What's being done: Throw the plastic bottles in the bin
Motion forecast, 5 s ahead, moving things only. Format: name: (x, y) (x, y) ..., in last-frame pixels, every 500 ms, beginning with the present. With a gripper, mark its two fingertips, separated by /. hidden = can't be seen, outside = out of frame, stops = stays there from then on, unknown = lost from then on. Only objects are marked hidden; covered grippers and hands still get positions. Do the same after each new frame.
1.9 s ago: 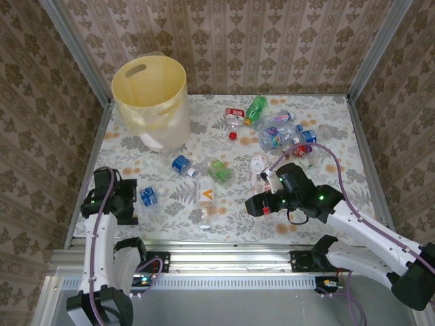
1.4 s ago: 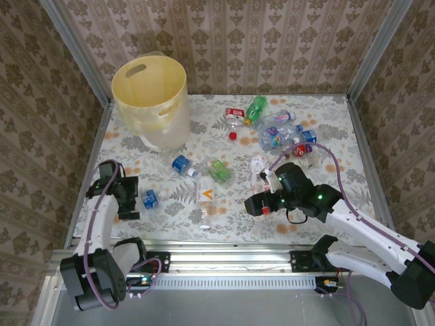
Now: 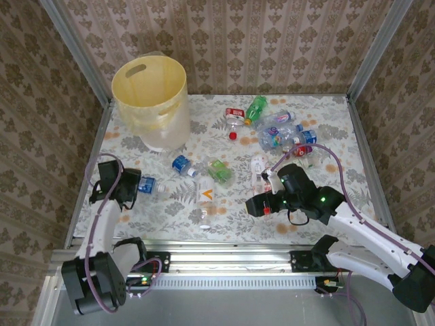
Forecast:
clear bottle with blue label: (144, 185) (138, 160) (132, 146) (122, 132) (111, 117) (99, 101) (103, 82) (133, 81) (154, 98) hidden hidden
robot's left gripper: (135, 188)/(137, 175) (127, 157)/(133, 147) (123, 139)/(133, 134) (114, 125)/(125, 123) (103, 105)/(116, 107) (86, 88)/(102, 90) (87, 78)/(101, 78) (120, 59)/(144, 53) (79, 53)/(112, 50) (98, 99)/(126, 94) (129, 133)/(154, 129)
robot's right gripper: (248, 204)/(266, 196) (248, 203)/(267, 195) (250, 199)/(268, 188) (254, 196)/(269, 179) (254, 196)/(269, 178) (253, 194)/(268, 176) (253, 193)/(268, 174) (253, 194)/(268, 175) (256, 196)/(271, 177) stops

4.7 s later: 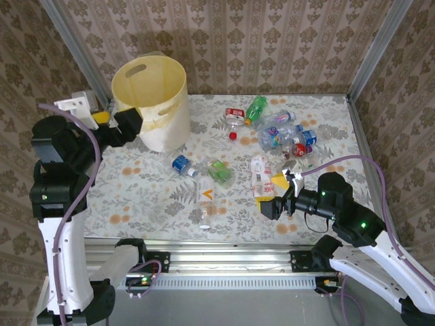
white-labelled bottle with red cap: (262, 181) (262, 181) (262, 181) (262, 181) (262, 181) (262, 181) (262, 181) (262, 181) (262, 181) (263, 165) (261, 157)
robot's left gripper: (109, 114)/(135, 108) (142, 137)/(167, 136) (164, 148)/(189, 151) (158, 147)/(183, 152) (149, 147)/(174, 154) (146, 148)/(172, 154) (146, 149)/(172, 155) (146, 149)/(173, 155) (149, 148)/(175, 154) (180, 142)/(202, 149) (228, 139)/(242, 152)
robot's right gripper: (256, 197)/(271, 178) (255, 196)/(270, 179) (251, 192)/(270, 181) (253, 184)/(275, 182) (252, 177)/(273, 176) (255, 175)/(274, 175) (258, 180)/(274, 181) (259, 181)/(270, 181) (259, 182)/(265, 181) (259, 165)/(265, 164) (257, 158)/(261, 155)

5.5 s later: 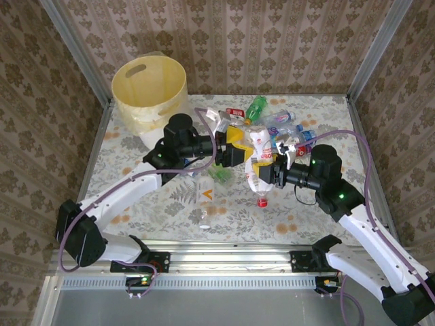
white-labelled bottle with red cap: (259, 162) (257, 163) (258, 164) (245, 152) (221, 137) (190, 119) (161, 97) (130, 69) (145, 93) (150, 102) (150, 103)
robot's left gripper: (246, 136)/(253, 150) (254, 144)/(256, 152) (256, 148)/(257, 153) (247, 142)/(249, 145) (209, 120)/(212, 123) (180, 113)/(184, 115) (151, 95)/(157, 98) (128, 70)/(135, 71) (108, 77)/(136, 75) (85, 78)/(120, 79) (164, 138)/(190, 144)
robot's right gripper: (254, 164)/(258, 160) (252, 166)/(255, 161) (250, 168)/(255, 161) (248, 171)/(263, 154) (253, 171)/(270, 157) (262, 172)/(281, 155) (261, 171)/(279, 155) (260, 172)/(278, 155) (259, 174)/(276, 156) (259, 175)/(276, 157) (259, 177)/(276, 160)

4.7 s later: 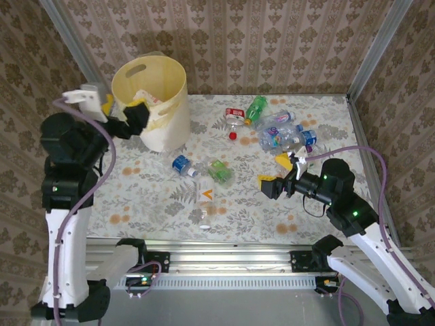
clear bottle with orange V label: (205, 200) (205, 200) (205, 200) (205, 200) (203, 200) (202, 201) (205, 203) (207, 203) (206, 195) (204, 182) (200, 168)
robot's left gripper: (113, 97)/(142, 99) (172, 150)/(198, 156) (190, 172)/(214, 177) (199, 183)/(222, 187) (202, 187)/(223, 190) (201, 191)/(222, 194) (198, 196)/(218, 199) (202, 197)/(216, 199) (207, 188)/(220, 190) (202, 171)/(216, 173) (191, 159)/(204, 163)

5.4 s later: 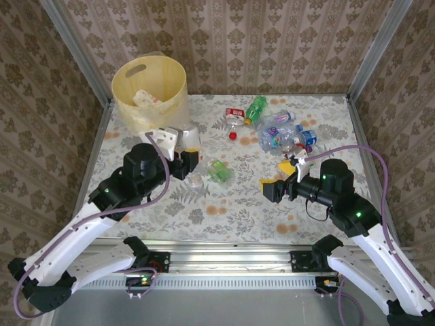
clear bottle with orange V label: (192, 152) (171, 124) (147, 99) (129, 89) (114, 84) (114, 78) (113, 73) (123, 79) (145, 97) hidden hidden
robot's left gripper: (181, 144)/(195, 149) (160, 122)/(177, 127) (137, 99)/(155, 103) (116, 87)/(135, 90) (98, 80)/(119, 83) (100, 74)/(121, 76) (99, 73)/(120, 75) (107, 64)/(124, 63) (111, 67)/(140, 65) (117, 95)/(146, 93) (140, 144)/(164, 137)

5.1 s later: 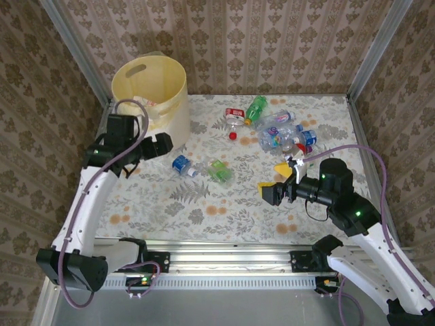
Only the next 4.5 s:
clear bottle with blue label: (179, 164) (179, 164) (179, 164) (179, 164) (179, 164) (179, 166) (178, 169) (177, 169) (176, 172) (174, 169)
robot's left gripper: (144, 150)/(167, 142) (153, 169)/(170, 154) (159, 171)/(172, 155) (165, 172)/(177, 157) (166, 168)/(177, 153) (168, 168)/(177, 155) (167, 167)/(174, 157) (166, 167)/(173, 159) (164, 168)/(173, 161) (163, 164)/(173, 160)

